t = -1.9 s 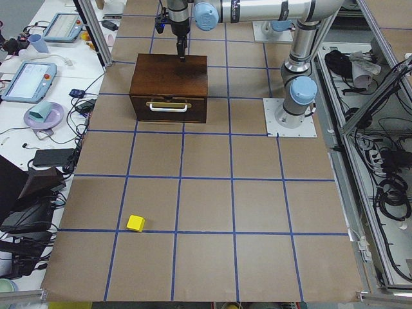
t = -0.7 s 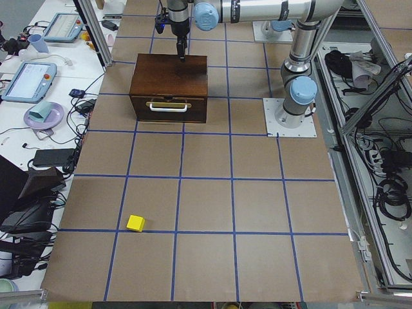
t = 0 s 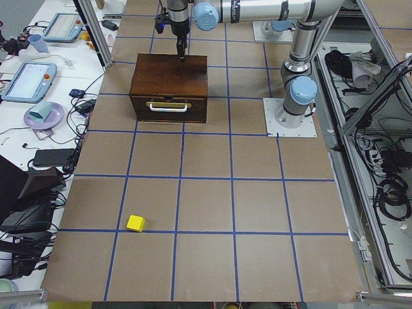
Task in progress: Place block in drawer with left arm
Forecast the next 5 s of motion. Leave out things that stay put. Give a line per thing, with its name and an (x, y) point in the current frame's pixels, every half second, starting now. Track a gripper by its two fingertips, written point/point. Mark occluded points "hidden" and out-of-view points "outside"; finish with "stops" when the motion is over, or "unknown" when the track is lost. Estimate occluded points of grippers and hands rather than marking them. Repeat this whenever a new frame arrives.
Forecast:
robot's left gripper: (183, 62)/(185, 49) (183, 64)/(184, 51) (182, 65)/(183, 52) (176, 83)/(177, 68) (166, 108)/(168, 90) (159, 122)/(162, 105) (158, 125)/(161, 107) (161, 126)/(165, 109) stops

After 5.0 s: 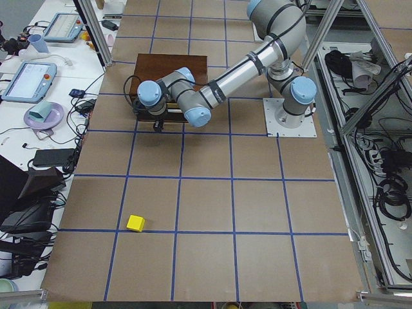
wooden drawer with white handle: (169, 95) (169, 96) (169, 97) (169, 99) (168, 104) (168, 106) (168, 108) (168, 110) stops
robot's left gripper: (162, 128)/(166, 111) (161, 129)/(165, 111) (160, 130)/(165, 112) (159, 131)/(164, 114) (159, 137)/(165, 120) (157, 139)/(163, 122) (155, 142)/(162, 125) (155, 144)/(162, 127) stops

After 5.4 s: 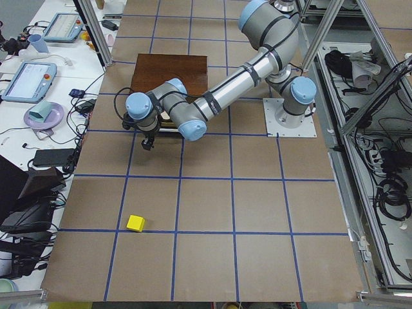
robot's left gripper: (152, 146)/(159, 129) (152, 147)/(159, 130) (151, 148)/(158, 131) (149, 150)/(157, 132) (148, 151)/(157, 134) (146, 152)/(155, 135) (142, 160)/(152, 143) (141, 178)/(150, 159) (140, 191)/(148, 172) (140, 213)/(147, 192) (138, 231)/(143, 209)

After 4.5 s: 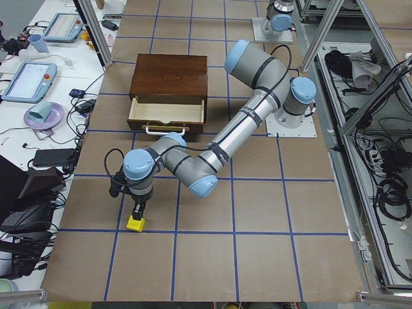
yellow block: (136, 223) (136, 223) (136, 223) (136, 223) (136, 222) (135, 209) (135, 196) (136, 174) (139, 141) (140, 120) (141, 101)
robot's left gripper: (140, 215)/(146, 194) (138, 232)/(143, 210) (140, 235)/(143, 213) (138, 236)/(141, 215) (138, 235)/(141, 215) (138, 230)/(140, 217) (136, 213)/(139, 200) (140, 182)/(143, 169) (143, 147)/(145, 134) (146, 120)/(146, 109) (146, 108)/(145, 97)

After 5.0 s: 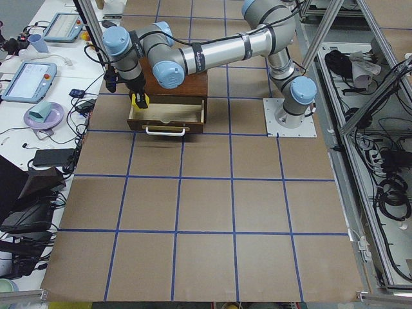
yellow block: (140, 101) (148, 103) (155, 105) (157, 108) (160, 112) stops
robot's left gripper: (146, 108)/(145, 98) (152, 106)/(151, 96) (160, 112)/(159, 102) (164, 119)/(163, 109) (165, 121)/(163, 107) (162, 119)/(161, 103) (156, 110)/(155, 94) (152, 89)/(152, 74) (157, 71)/(157, 57) (167, 59)/(168, 46) (183, 61)/(183, 48)

